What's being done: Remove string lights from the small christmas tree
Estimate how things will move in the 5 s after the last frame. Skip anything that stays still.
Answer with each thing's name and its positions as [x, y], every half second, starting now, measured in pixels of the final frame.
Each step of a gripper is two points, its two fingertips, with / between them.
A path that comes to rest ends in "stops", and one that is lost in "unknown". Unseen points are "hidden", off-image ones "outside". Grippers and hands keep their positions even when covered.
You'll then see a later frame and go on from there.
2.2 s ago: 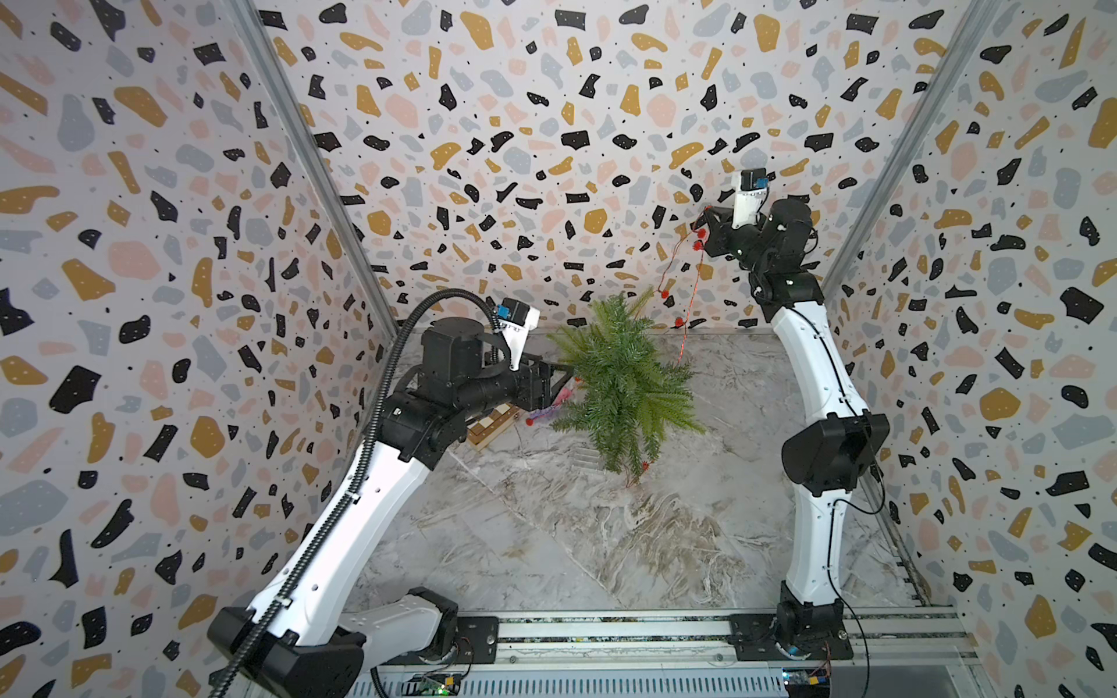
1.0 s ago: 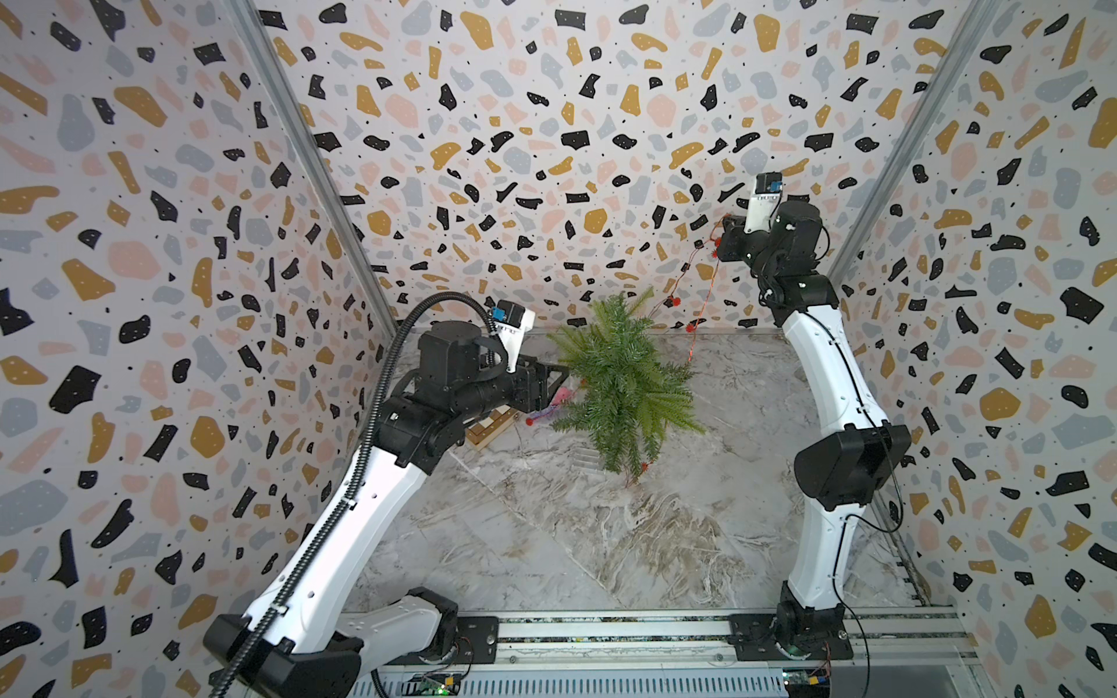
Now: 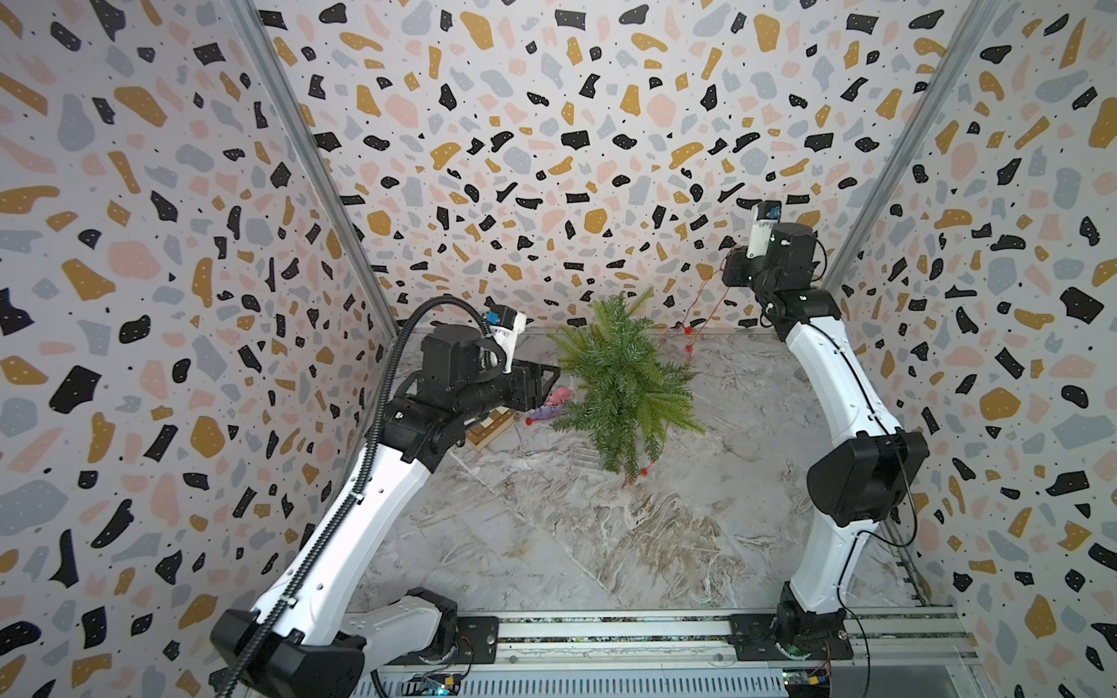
robot's left gripper: [529, 366]/[556, 370] [519, 414]/[537, 400] [526, 431]/[536, 417] [530, 421]/[538, 409] [533, 418]/[538, 408] [535, 412]/[546, 397] [526, 401]/[540, 386] [544, 436]/[560, 418] [547, 441]/[560, 421] [543, 423]/[554, 406] [541, 396]/[552, 383]
robot's right gripper: [737, 250]/[738, 250] [727, 263]/[728, 263] [723, 266]/[724, 266] [720, 267]/[721, 267] [719, 267]/[720, 267] [721, 272]/[722, 272] [719, 279]/[720, 279] [718, 297]/[719, 297] stops

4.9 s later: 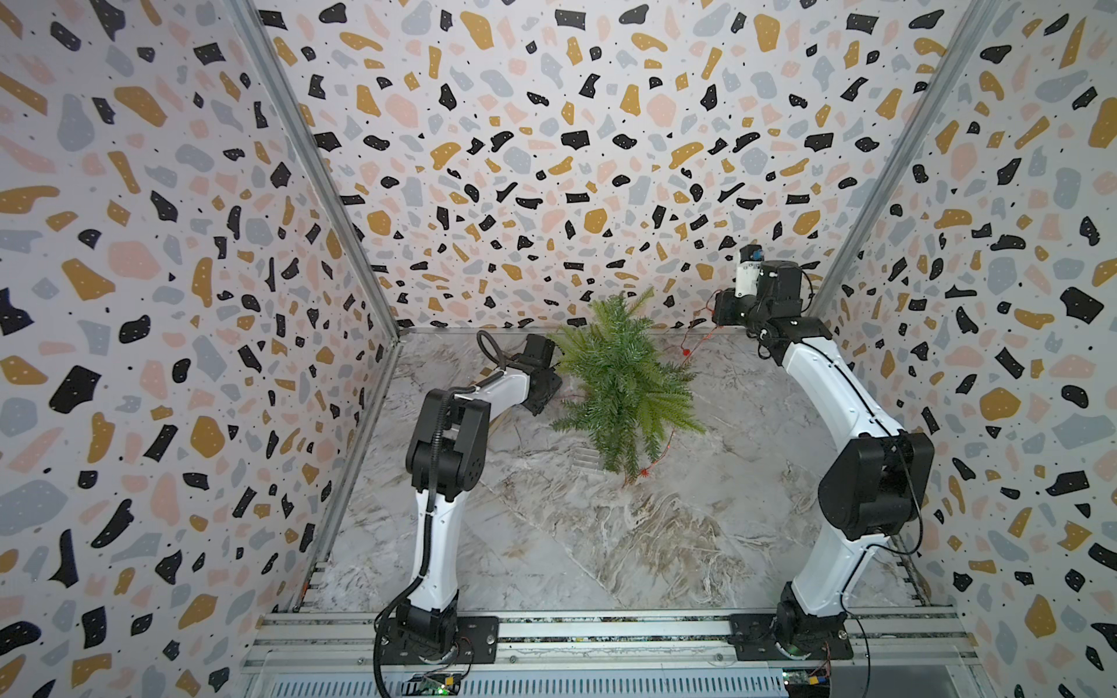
red string lights: [681, 380] [681, 382] [684, 388] [692, 398] [697, 401] [695, 403] [693, 405] [694, 426] [695, 441] stops
robot's left gripper: [541, 401]/[553, 386] [541, 406]/[554, 391] [537, 394]/[554, 376] [507, 397]/[530, 382] [520, 430]/[542, 416] [540, 413]/[556, 398] [536, 418]/[551, 402] [517, 399]/[534, 381] [509, 399]/[533, 389] [555, 429]/[573, 440] [563, 432]/[578, 444]
robot's right gripper: [718, 296]/[719, 296] [717, 298]/[718, 298] [729, 314]/[730, 314] [762, 333]/[762, 333] [781, 348]/[782, 348] [775, 348]/[776, 348] [764, 348]/[764, 348] [763, 399]/[764, 400] [748, 390]/[775, 396] [694, 420]/[716, 413] [684, 417]/[703, 410]

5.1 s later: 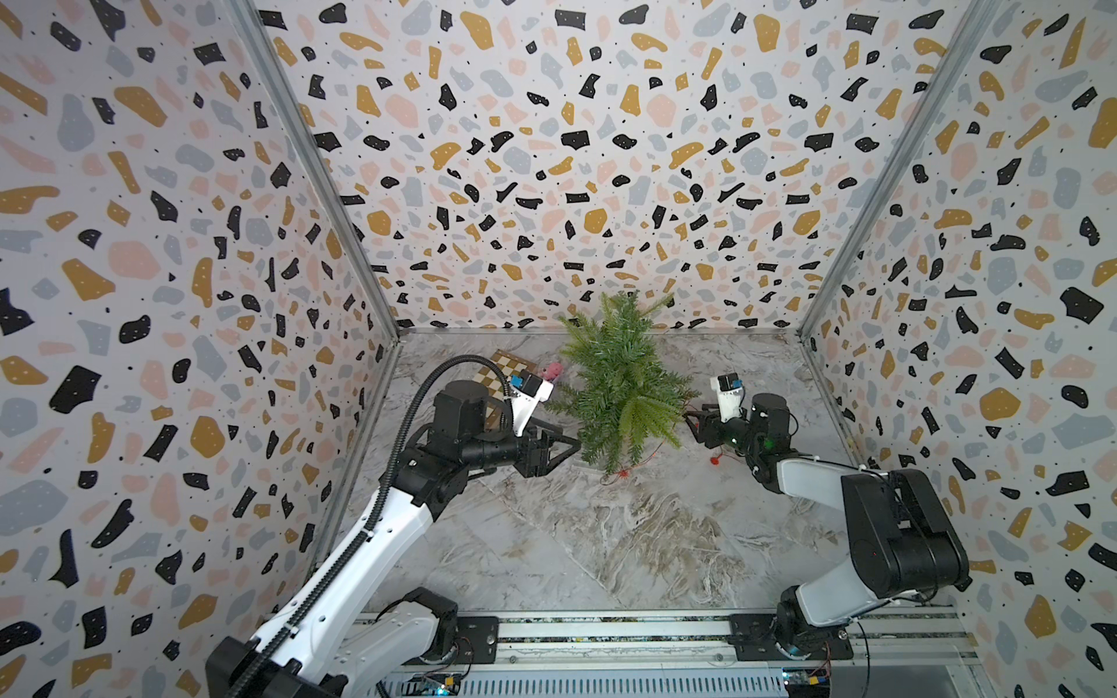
red string lights: [693, 441] [693, 435] [695, 422] [697, 411] [699, 403] [702, 400] [705, 394] [707, 394] [717, 410] [722, 423] [727, 426]
robot's left gripper: [563, 432]/[578, 444] [562, 423]/[579, 434] [565, 428]/[580, 440] [567, 432]/[581, 445] [572, 431]/[585, 444] [578, 430]/[590, 444] [583, 426]/[595, 441] [585, 424]/[596, 439] [598, 435]/[609, 452] [621, 461]/[631, 483] [668, 444]/[679, 466]
robot's right gripper: [684, 413]/[703, 407] [691, 401]/[694, 400] [706, 369]/[707, 369] [716, 346]/[717, 346] [723, 329]/[724, 329] [734, 323]/[735, 323] [741, 323]/[742, 323] [745, 327]/[746, 327] [763, 350]/[765, 350] [775, 376]/[776, 376] [776, 379]/[777, 379]

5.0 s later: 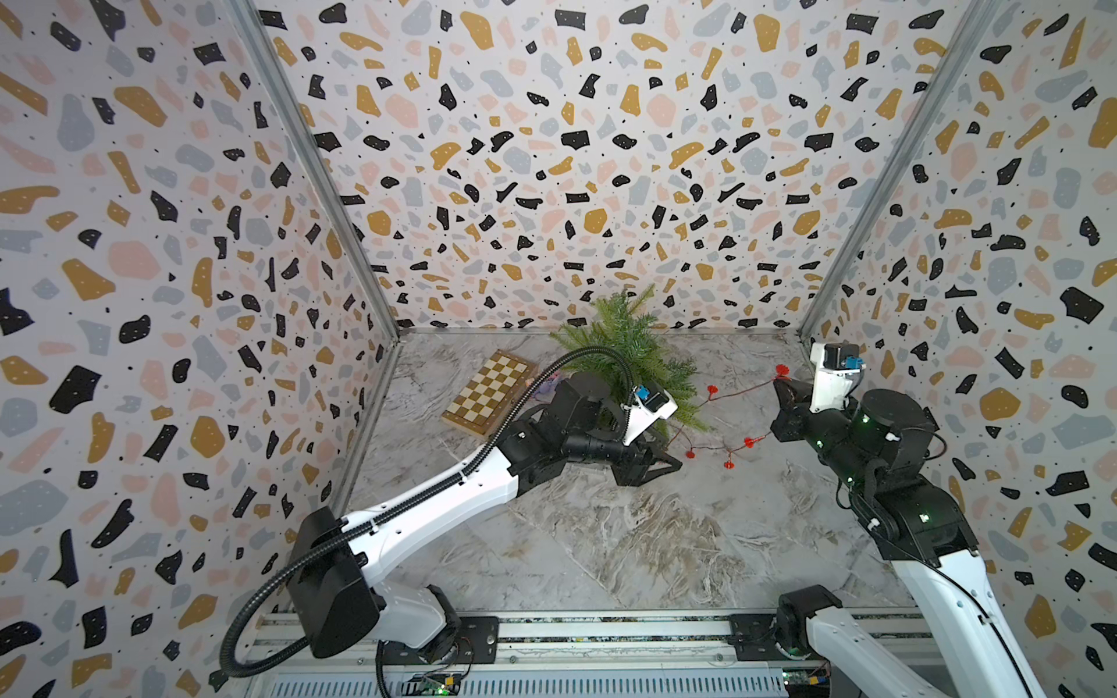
red string lights: [728, 426] [732, 450] [725, 448] [716, 460] [703, 482] stops
robot's left gripper: [668, 443]/[679, 465] [655, 444]/[668, 468] [646, 449]/[659, 474] [636, 441]/[650, 468] [609, 446]/[627, 472] [588, 458]/[608, 480] [568, 461]/[589, 477] stops
robot's right gripper: [777, 379]/[778, 379] [784, 398]/[786, 398] [766, 387]/[767, 386] [753, 439]/[754, 439] [709, 467]/[728, 468] [697, 439]/[731, 433] [654, 502]/[676, 486] [639, 489]/[654, 475] [639, 490]/[646, 484] [638, 498]/[638, 497] [642, 493]/[642, 492]

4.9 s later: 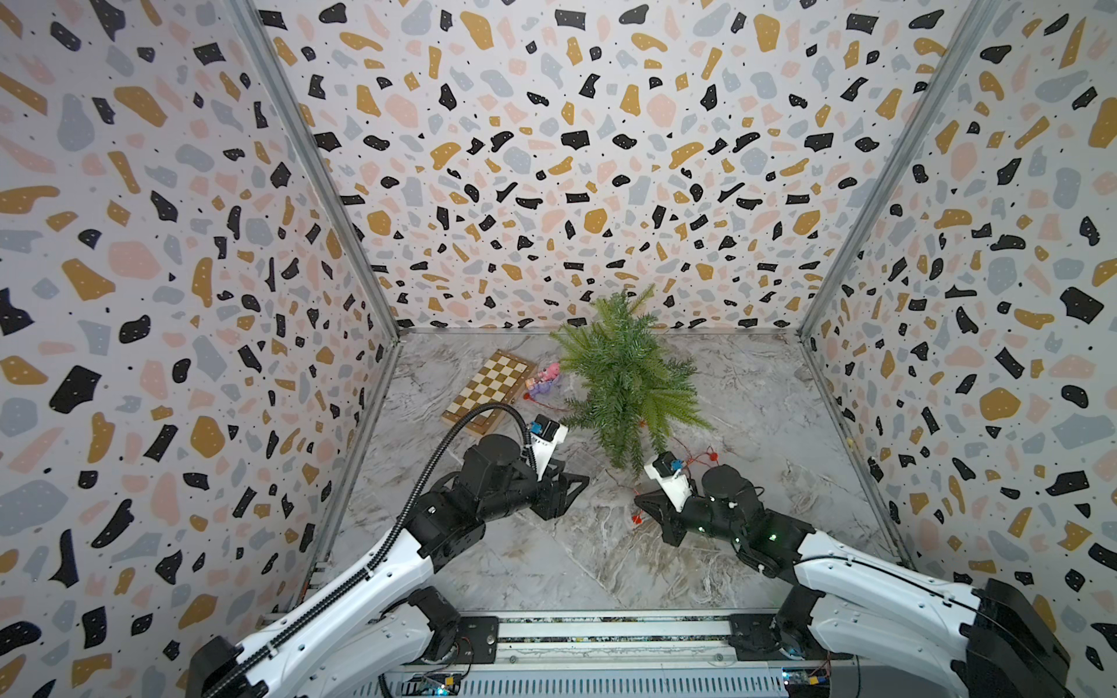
red string lights: [696, 489] [716, 478] [726, 461] [728, 465] [737, 469] [747, 480] [744, 481] [743, 482] [743, 482] [742, 475] [725, 455]
robot's left gripper: [565, 466]/[586, 480] [562, 463]/[584, 477] [558, 461]/[580, 475] [557, 461]/[579, 475] [556, 458]/[579, 471] [553, 455]/[577, 465] [545, 451]/[570, 458] [543, 449]/[568, 456] [541, 449]/[566, 454] stops
robot's right gripper: [637, 500]/[637, 499] [696, 432]/[697, 432] [769, 403]/[770, 403] [764, 414]/[765, 414] [844, 384]/[846, 384] [812, 420]/[813, 421] [748, 445]/[762, 452] [704, 447]/[721, 454] [686, 466]/[705, 473] [690, 447]/[703, 454] [741, 431]/[742, 431]

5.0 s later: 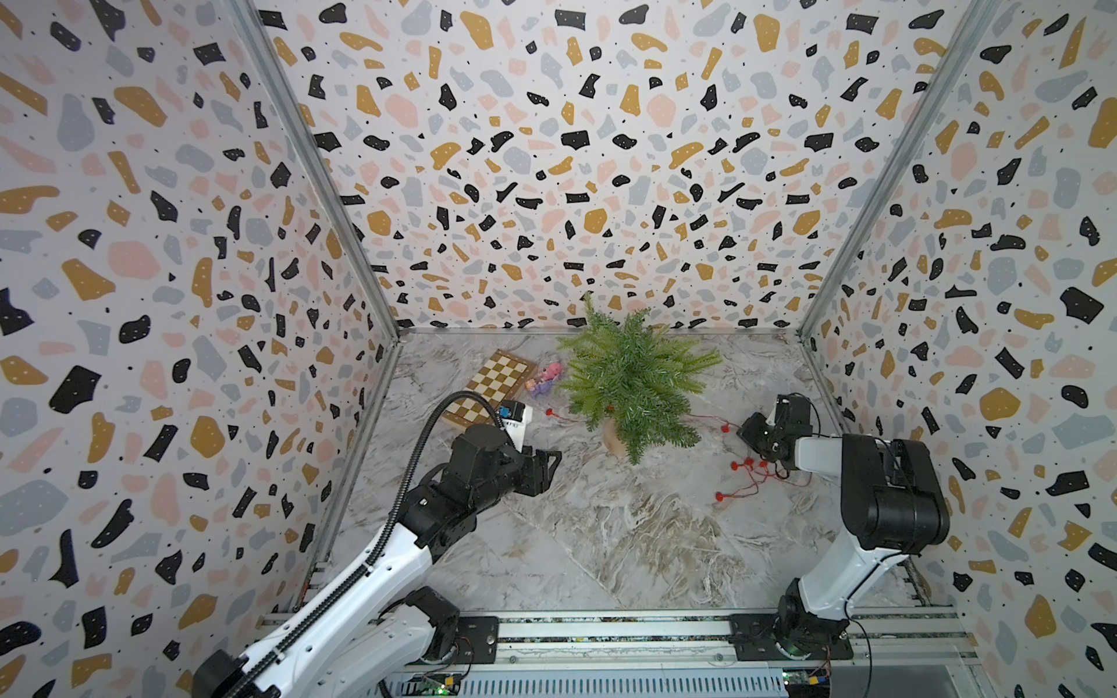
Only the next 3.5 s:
robot's left gripper: [533, 450]/[559, 455] [531, 450]/[557, 455] [500, 440]/[530, 439] [463, 439]/[493, 430] [457, 436]/[488, 431] [447, 445]/[479, 444] [449, 441]/[491, 441] [449, 441]/[491, 441]
robot's right gripper: [743, 430]/[744, 431] [778, 427]/[779, 428] [773, 410]/[793, 417] [753, 432]/[776, 435] [725, 430]/[767, 427] [725, 429]/[768, 426] [735, 428]/[780, 430] [737, 427]/[782, 430]

